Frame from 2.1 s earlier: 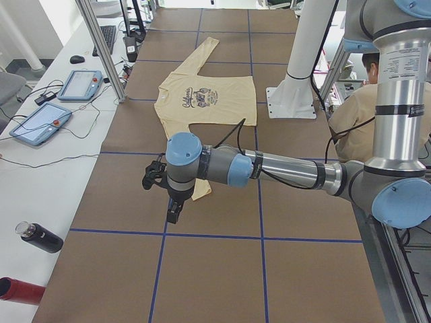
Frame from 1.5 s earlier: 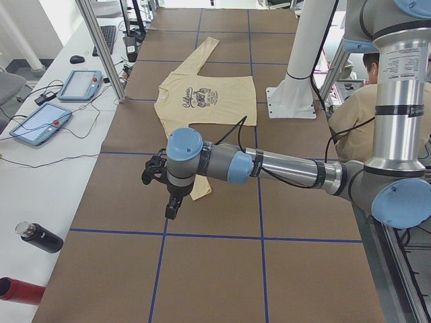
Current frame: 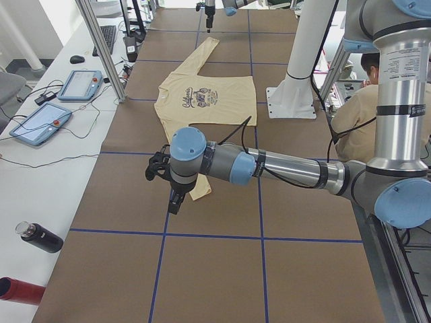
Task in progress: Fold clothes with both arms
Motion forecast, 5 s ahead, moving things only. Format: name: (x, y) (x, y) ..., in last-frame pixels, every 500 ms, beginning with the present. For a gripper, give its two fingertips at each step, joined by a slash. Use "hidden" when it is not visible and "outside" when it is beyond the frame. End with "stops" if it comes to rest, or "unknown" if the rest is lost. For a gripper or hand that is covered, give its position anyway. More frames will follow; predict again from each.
robot's right gripper: (209, 32)/(211, 28) (208, 37)/(210, 32) (208, 38)/(210, 34) (208, 39)/(210, 35) (209, 39)/(210, 36) (209, 38)/(209, 38) (208, 38)/(208, 38) (202, 39)/(202, 39) (186, 54)/(186, 54) (174, 73)/(174, 73) (168, 88)/(168, 88)

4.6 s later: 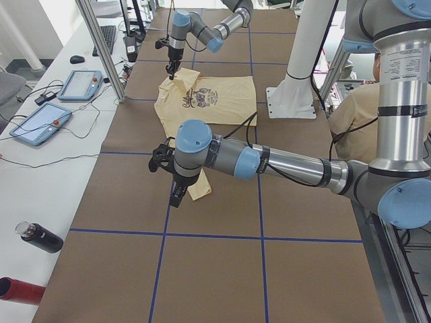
robot's left gripper: (177, 202)/(188, 181) (177, 204)/(188, 182) (178, 206)/(188, 184) (178, 205)/(188, 183) (178, 205)/(188, 183) (180, 193)/(190, 173) (188, 191)/(195, 172) (196, 193)/(201, 175) (195, 198)/(200, 183) (194, 197)/(197, 186) (192, 200)/(195, 189)
robot's right gripper: (172, 78)/(172, 78) (169, 91)/(169, 91) (170, 101)/(170, 101) (172, 107)/(172, 107) (172, 110)/(174, 107) (170, 110)/(176, 103) (173, 99)/(179, 94) (177, 83)/(184, 78) (180, 78)/(187, 73) stops

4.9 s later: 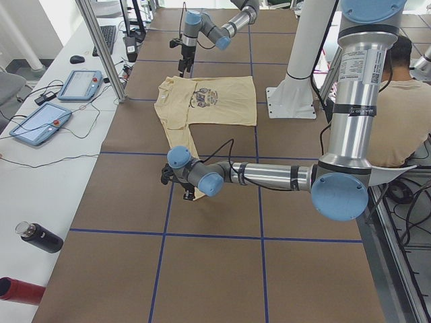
yellow long-sleeve printed shirt: (200, 112) (200, 112) (200, 112) (200, 112) (200, 112) (200, 112) (200, 112) (201, 111) (201, 108) (202, 104) (203, 101)
robot's left gripper: (192, 199)/(195, 188) (194, 200)/(196, 190) (195, 200)/(197, 191) (195, 200)/(197, 191) (195, 200)/(197, 191) (195, 200)/(197, 192) (196, 195)/(196, 195) (191, 176)/(191, 176) (189, 128)/(189, 128) (186, 83)/(186, 83) (178, 63)/(178, 63)
robot's right gripper: (183, 77)/(189, 72) (183, 77)/(189, 72) (183, 77)/(189, 72) (183, 77)/(189, 72) (183, 77)/(189, 72) (183, 77)/(190, 73) (184, 78)/(190, 73) (185, 76)/(191, 72) (190, 61)/(194, 57) (192, 47)/(195, 42) (192, 43)/(195, 38)

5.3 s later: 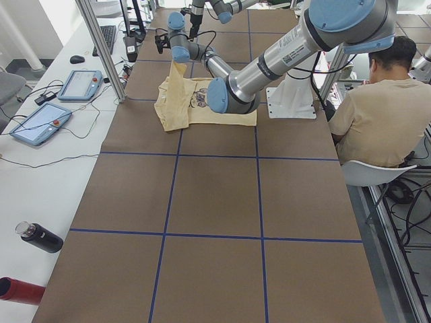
robot's left gripper: (176, 58)/(176, 58) (178, 54)/(178, 54) (182, 57)/(182, 57) (185, 58)/(185, 58) (188, 57)/(188, 57) (188, 56)/(188, 56) (189, 59)/(187, 51) (190, 60)/(188, 49) (193, 81)/(193, 70) (196, 103)/(198, 91) (195, 105)/(197, 93)
robot's right gripper: (192, 43)/(195, 38) (192, 44)/(196, 38) (194, 39)/(196, 33) (194, 37)/(196, 31) (194, 37)/(196, 31) (194, 38)/(196, 31) (193, 38)/(196, 31) (194, 41)/(198, 36) (206, 56)/(212, 52) (228, 73)/(235, 69) (242, 78)/(249, 74)

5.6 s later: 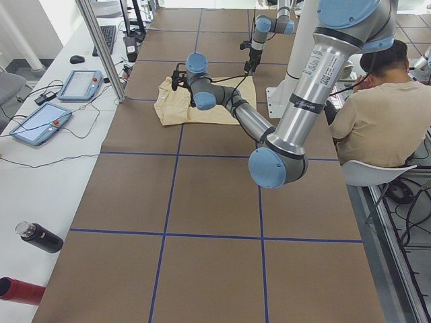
robot's left gripper: (194, 104)/(195, 92) (194, 104)/(195, 92) (194, 105)/(195, 93) (194, 105)/(195, 93) (196, 106)/(197, 92) (223, 114)/(221, 99) (246, 121)/(242, 108) (253, 123)/(249, 113) (256, 126)/(253, 117) stops

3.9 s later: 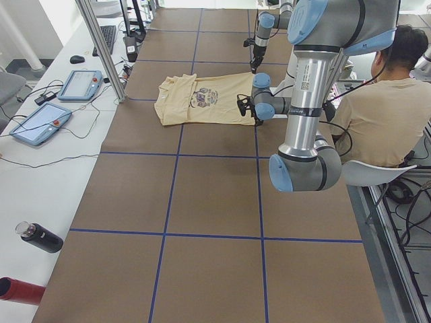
yellow long-sleeve printed shirt: (206, 100) (206, 100) (206, 100) (206, 100) (206, 100) (208, 98) (210, 97) (206, 98) (199, 98) (193, 99) (192, 99)
robot's left gripper: (256, 126)/(253, 117) (256, 126)/(253, 119) (256, 126)/(254, 120) (256, 127)/(254, 121) (255, 126)/(254, 123) (258, 120)/(258, 120) (263, 111)/(263, 111) (252, 103)/(252, 103) (222, 104)/(222, 104) (195, 106)/(195, 106) (176, 112)/(176, 112)
robot's right gripper: (254, 73)/(254, 73) (254, 73)/(254, 73) (254, 73)/(254, 73) (254, 73)/(254, 73) (254, 73)/(254, 73) (254, 73)/(254, 73) (259, 70)/(259, 70) (250, 66)/(251, 66) (223, 59)/(223, 59) (199, 59)/(199, 59) (179, 69)/(179, 68)

